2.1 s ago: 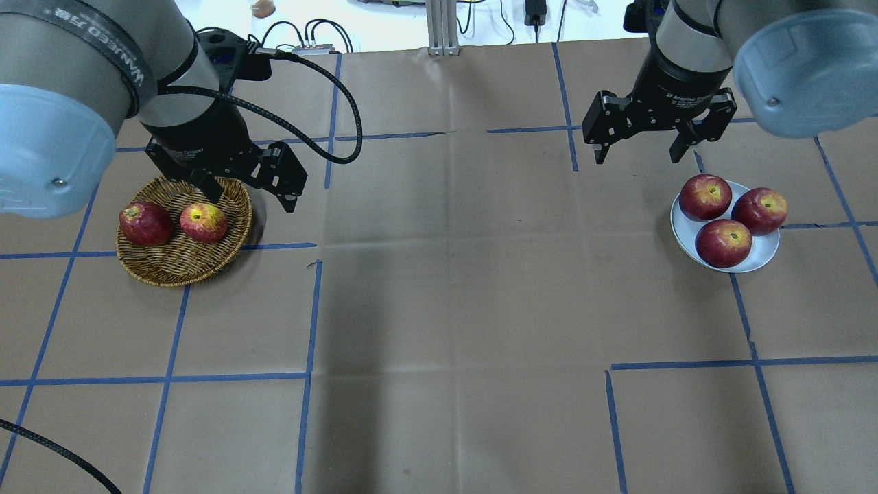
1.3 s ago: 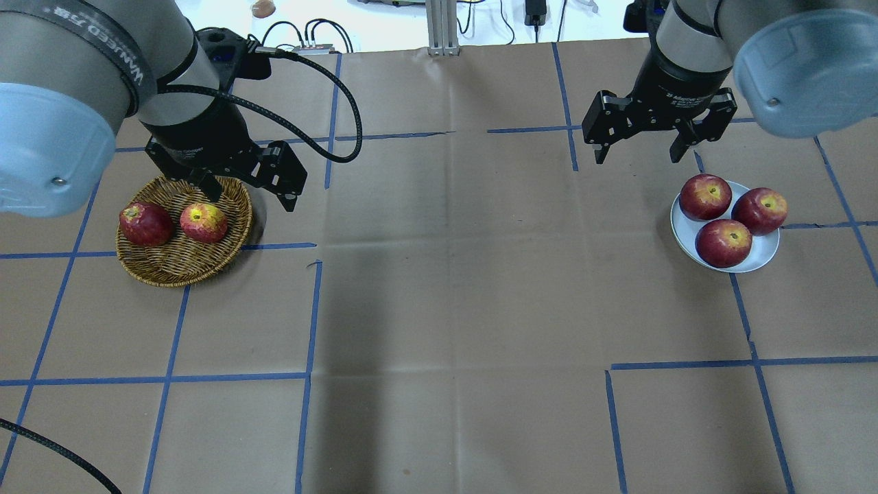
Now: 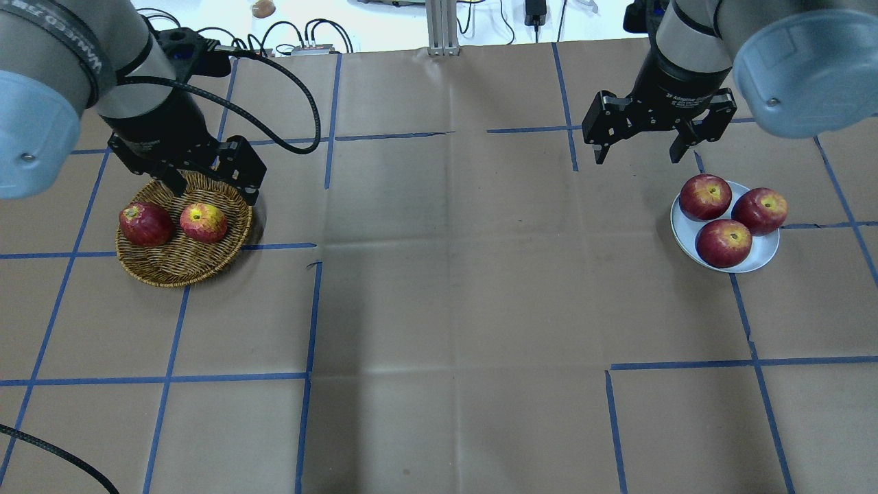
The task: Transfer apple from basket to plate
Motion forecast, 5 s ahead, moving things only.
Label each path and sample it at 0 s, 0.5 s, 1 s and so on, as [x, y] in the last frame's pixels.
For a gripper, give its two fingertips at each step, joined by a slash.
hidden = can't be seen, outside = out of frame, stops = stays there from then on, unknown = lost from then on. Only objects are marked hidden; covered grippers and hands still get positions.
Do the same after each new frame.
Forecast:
red and yellow apple: [203, 222] [203, 222] [203, 222] [203, 222] [202, 222] [204, 201] [289, 191] [396, 219] [435, 233] [444, 234] [444, 233]
robot's left gripper: [189, 192]/[255, 199] [160, 170]/[214, 181] [164, 184]/[208, 193] [178, 211]/[220, 217] [187, 220]/[227, 224] [193, 204]/[219, 207] [276, 187]/[305, 188] [385, 218]/[413, 217] [427, 235]/[454, 233] [430, 234]/[459, 232] [417, 221]/[465, 218]

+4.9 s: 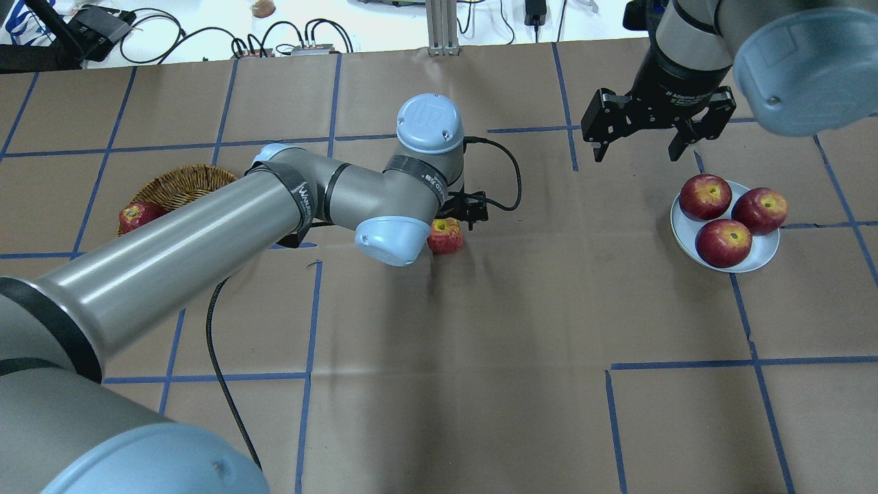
red and yellow apple: [444, 233] [444, 233] [444, 233] [444, 233] [444, 233] [444, 233] [445, 233] [447, 215] [556, 159] [684, 132] [746, 165]
robot's left gripper: [420, 228]/[467, 225] [383, 192]/[437, 190] [260, 171]/[330, 173] [194, 187]/[269, 192] [187, 190]/[262, 193] [187, 196]/[262, 199] stops
robot's right gripper: [600, 156]/[669, 155] [600, 152]/[669, 152] [583, 139]/[652, 140] [495, 156]/[556, 157] [435, 188]/[488, 189] [416, 217]/[464, 217] [421, 238]/[466, 238] [434, 220]/[462, 221] [524, 162]/[556, 161] [666, 136]/[699, 132] [743, 169]/[773, 164]

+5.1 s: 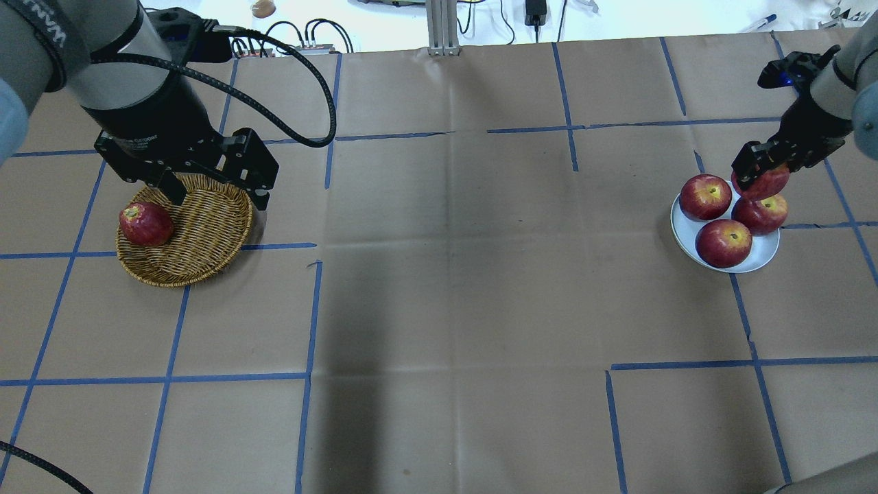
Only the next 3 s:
red and yellow apple: [761, 177] [756, 194] [753, 198] stops
robot's right gripper: [742, 182]/[772, 177] [735, 198]/[763, 194] [733, 202]/[769, 196] [737, 186]/[789, 176] [717, 159]/[777, 149] [635, 165]/[702, 160] [599, 161]/[668, 157]

